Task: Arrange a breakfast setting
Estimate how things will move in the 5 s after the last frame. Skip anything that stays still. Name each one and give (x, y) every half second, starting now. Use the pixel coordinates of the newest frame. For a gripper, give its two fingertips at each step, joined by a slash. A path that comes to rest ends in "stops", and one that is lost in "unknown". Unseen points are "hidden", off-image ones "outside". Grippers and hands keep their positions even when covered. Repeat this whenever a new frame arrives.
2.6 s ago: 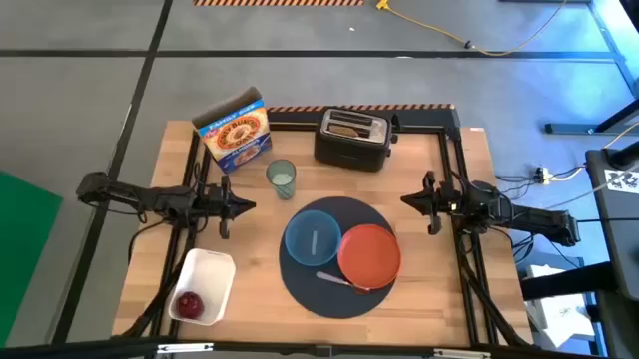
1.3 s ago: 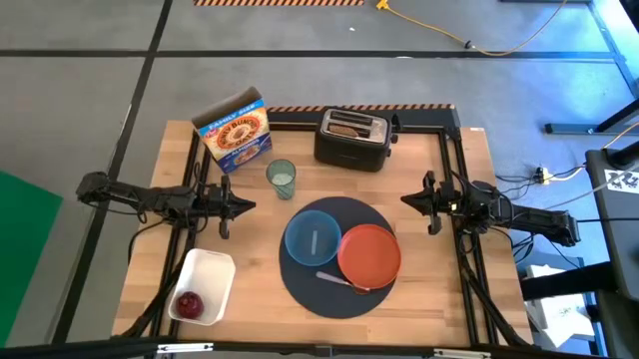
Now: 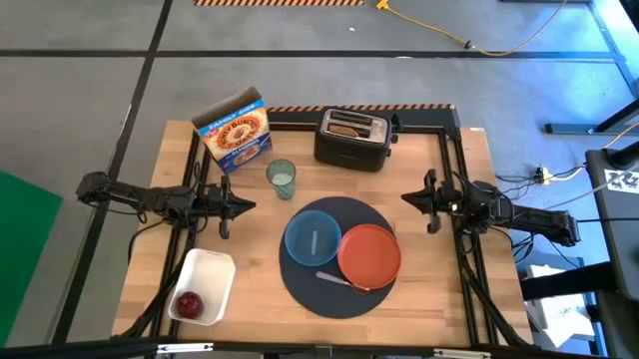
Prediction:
robot's left gripper: (256, 205)/(256, 206) (256, 205)/(256, 205) (254, 193)/(254, 194) (250, 184)/(250, 184) (242, 165)/(246, 172) (207, 169)/(219, 180) (195, 163)/(214, 175) (189, 153)/(208, 168) (192, 147)/(211, 161) (194, 139)/(213, 152) (202, 137)/(219, 151)
robot's right gripper: (402, 196)/(402, 196) (401, 195)/(401, 195) (402, 191)/(402, 191) (404, 185)/(405, 180) (415, 166)/(422, 154) (410, 170)/(420, 156) stops

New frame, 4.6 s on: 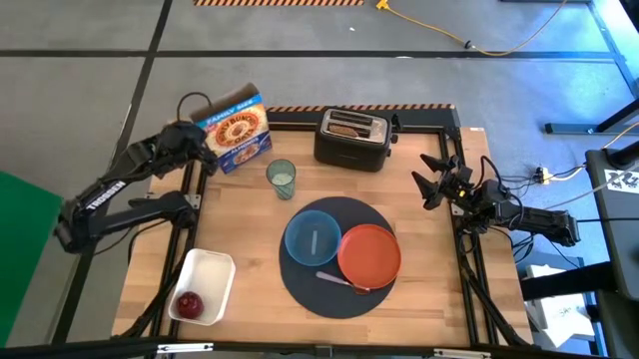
robot's left gripper: (197, 137)/(216, 151) (206, 139)/(223, 153) (211, 142)/(226, 155) (202, 158)/(217, 168) (200, 157)/(215, 167) (203, 148)/(219, 161) (204, 145)/(223, 158) (207, 136)/(227, 150) (201, 135)/(221, 149) (200, 131)/(220, 146) (211, 131)/(230, 146)
robot's right gripper: (412, 172)/(420, 156) (411, 174)/(419, 158) (410, 176)/(417, 159) (409, 176)/(416, 160) (409, 178)/(416, 161) (409, 180)/(415, 163) (408, 183)/(414, 164) (408, 184)/(413, 165) stops

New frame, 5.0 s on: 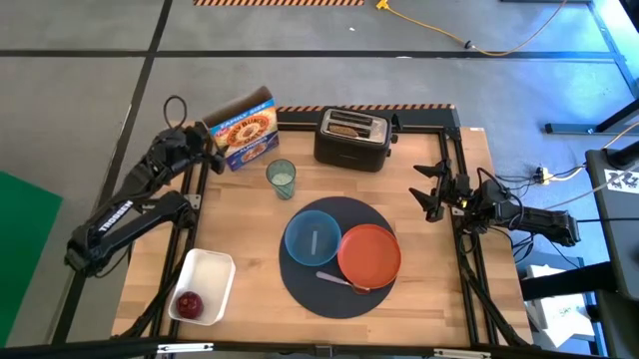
cereal box: (244, 131) (243, 128) (241, 122) (239, 116) (242, 115) (263, 134) (284, 152) (303, 161) (313, 160) (321, 160) (328, 158)
robot's left gripper: (211, 131)/(230, 146) (214, 130)/(232, 142) (225, 132)/(236, 142) (223, 123)/(232, 131) (215, 110)/(223, 121) (236, 129)/(237, 142) (262, 143)/(260, 158) (272, 144)/(271, 159) (284, 146)/(283, 162) (290, 143)/(288, 163) (286, 157)/(281, 184)
robot's right gripper: (409, 188)/(413, 168) (409, 190)/(413, 169) (409, 192)/(412, 170) (407, 192)/(410, 171) (400, 189)/(404, 168) (371, 184)/(373, 161) (339, 182)/(339, 157) (331, 185)/(330, 161) (330, 183)/(330, 158) (331, 179)/(330, 169) (347, 178)/(346, 171)

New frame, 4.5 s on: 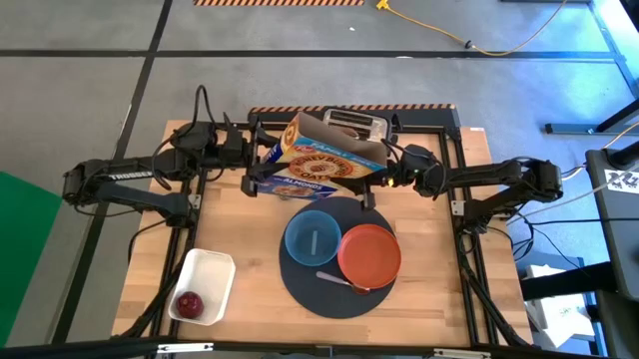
cereal box: (321, 160) (328, 158) (335, 157) (342, 156) (342, 159) (342, 161) (340, 163) (323, 168) (291, 176) (271, 194) (259, 204)
robot's left gripper: (290, 143)/(288, 163) (286, 157)/(281, 184) (284, 158)/(283, 186) (292, 164)/(294, 190) (301, 158)/(304, 184) (314, 160)/(316, 181) (315, 165)/(316, 176) (290, 163)/(291, 173) (249, 175)/(249, 185) (229, 197)/(229, 205) (230, 199)/(229, 208)
robot's right gripper: (331, 179)/(330, 169) (347, 178)/(346, 171) (348, 167)/(348, 160) (359, 164)/(359, 156) (358, 167)/(359, 159) (358, 168)/(358, 160) (356, 169)/(356, 162) (354, 185)/(354, 160) (387, 170)/(393, 143) (391, 167)/(399, 141) (391, 166)/(399, 141)

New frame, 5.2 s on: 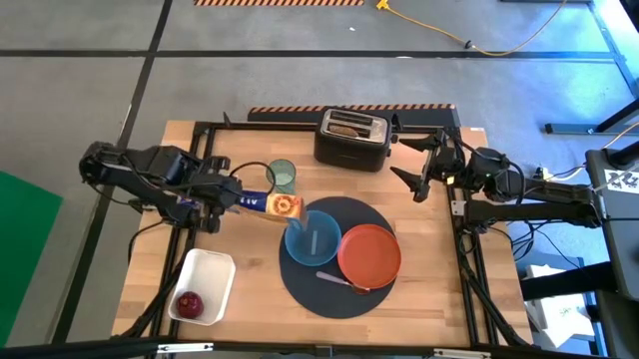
cereal box: (260, 204) (275, 206) (277, 201) (272, 206) (269, 204) (262, 204) (262, 208) (263, 210) stops
robot's left gripper: (233, 195)/(232, 204) (248, 190)/(245, 199) (248, 184)/(246, 193) (246, 188)/(242, 196) (247, 184)/(243, 192) (252, 190)/(247, 197) (255, 193)/(250, 200) (255, 199)/(250, 206) stops

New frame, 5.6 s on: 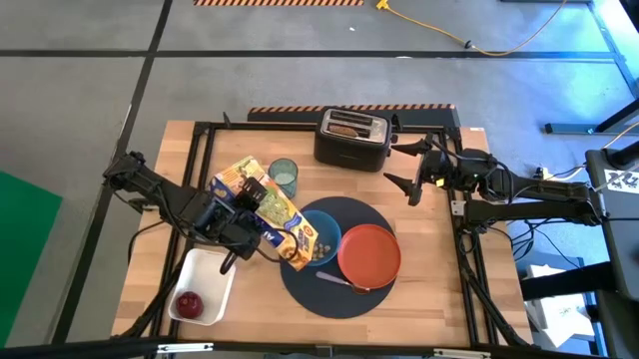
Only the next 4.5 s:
cereal box: (263, 212) (263, 209) (263, 210) (262, 211) (262, 214) (263, 217) (264, 216) (271, 216) (278, 217) (281, 216)
robot's right gripper: (384, 172)/(391, 147) (384, 172)/(391, 147) (384, 173)/(391, 148) (384, 173)/(391, 148) (384, 173)/(391, 148) (383, 173)/(391, 148) (368, 187)/(370, 161) (346, 213)/(346, 191) (328, 229)/(327, 213) (317, 230)/(316, 218)

